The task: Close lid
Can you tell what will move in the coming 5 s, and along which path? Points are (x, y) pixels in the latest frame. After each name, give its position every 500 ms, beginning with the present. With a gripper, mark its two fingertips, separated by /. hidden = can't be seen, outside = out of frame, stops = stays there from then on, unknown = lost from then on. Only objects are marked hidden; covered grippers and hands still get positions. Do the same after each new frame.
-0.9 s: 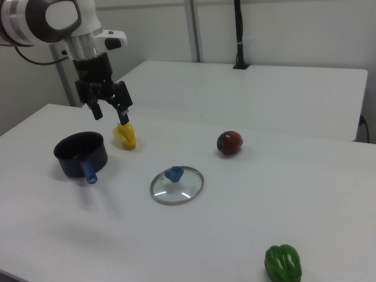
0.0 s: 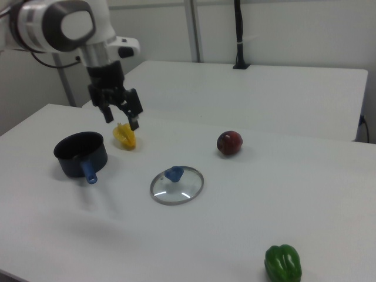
glass lid with blue knob: (177, 184) (177, 184) (177, 184) (177, 185) (177, 186) (158, 164) (137, 139) (116, 117) (102, 125) (88, 133) (77, 140)
gripper: (136, 129)/(113, 123) (166, 152)/(149, 142) (184, 174)/(168, 162) (182, 181)/(167, 170) (180, 182)/(169, 174) (180, 178)/(170, 171) (159, 143)/(148, 137) (117, 112)/(105, 108) (90, 118)/(77, 116) (84, 128)/(71, 127) (80, 134)/(66, 133)

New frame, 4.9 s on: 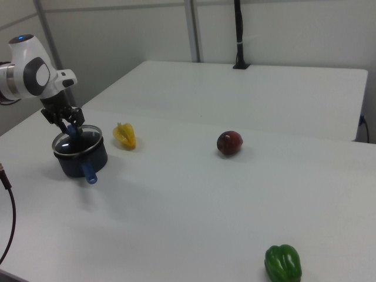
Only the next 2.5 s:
gripper: (80, 133)/(67, 132) (81, 136)/(67, 135) (80, 138)/(67, 137) (81, 134)/(60, 133) (102, 116)/(80, 113) (140, 115)/(117, 111)

